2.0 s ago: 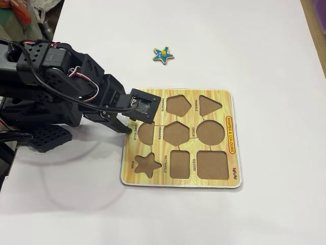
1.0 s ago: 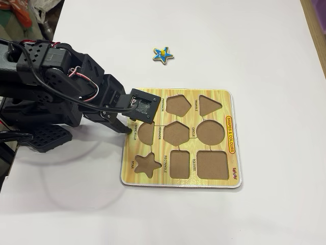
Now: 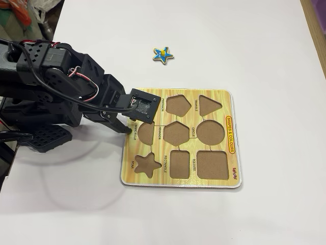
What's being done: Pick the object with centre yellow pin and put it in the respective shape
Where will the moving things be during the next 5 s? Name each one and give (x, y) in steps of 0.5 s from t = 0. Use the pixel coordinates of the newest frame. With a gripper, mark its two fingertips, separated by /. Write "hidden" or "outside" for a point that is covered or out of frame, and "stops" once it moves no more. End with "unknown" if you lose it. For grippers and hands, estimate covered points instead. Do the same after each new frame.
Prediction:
gripper: (126, 128)/(122, 137) (126, 128)/(122, 137) (127, 123)/(123, 132) (141, 101)/(139, 110) (156, 65)/(155, 74) (159, 45)/(160, 53) (168, 38)/(168, 46) (174, 42)/(175, 50) (163, 58)/(164, 66) (168, 52)/(169, 60) (159, 54)/(160, 61)

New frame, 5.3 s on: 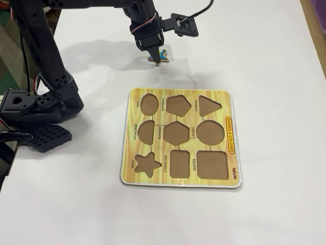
gripper: (157, 56)/(158, 63) (157, 55)/(158, 63) (156, 58)/(157, 65) (157, 55)/(158, 63) (157, 57)/(158, 65) (158, 57)/(159, 65) (162, 56)/(163, 63) (158, 60)/(159, 68) (157, 62)/(158, 69) (154, 65)/(155, 70) (154, 66)/(154, 69)

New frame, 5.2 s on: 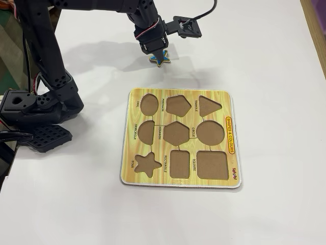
blue star puzzle piece with yellow pin: (160, 58) (155, 68) (154, 80) (156, 94) (154, 113) (151, 137) (146, 149) (147, 156) (151, 160) (148, 160) (148, 161)
gripper: (154, 65)/(154, 67) (154, 65)/(154, 67) (157, 81)/(157, 84) (156, 92)/(157, 95) (155, 114)/(157, 116) (151, 136)/(152, 139) (147, 149)/(148, 152) (151, 157)/(152, 159) (154, 158)/(155, 160) (150, 157)/(151, 160) (150, 159)/(151, 162)

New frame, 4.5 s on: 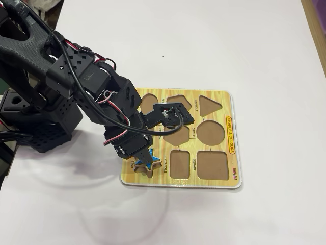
gripper: (150, 157)/(151, 160) (150, 159)/(151, 162) (151, 160)/(152, 162) (153, 161)/(154, 163) (151, 160)/(152, 163) (150, 161)/(151, 163) (150, 161)/(151, 163) (146, 160)/(149, 172) (146, 160)/(149, 172) (167, 145)/(171, 157) (164, 130)/(160, 144)

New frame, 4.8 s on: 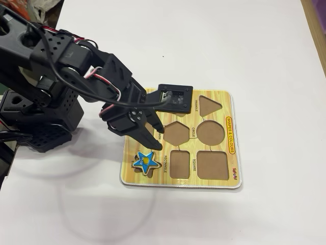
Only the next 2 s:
gripper: (165, 135)/(163, 148) (165, 119)/(160, 134) (160, 124)/(154, 138) (138, 128)/(131, 140) (130, 129)/(123, 140)

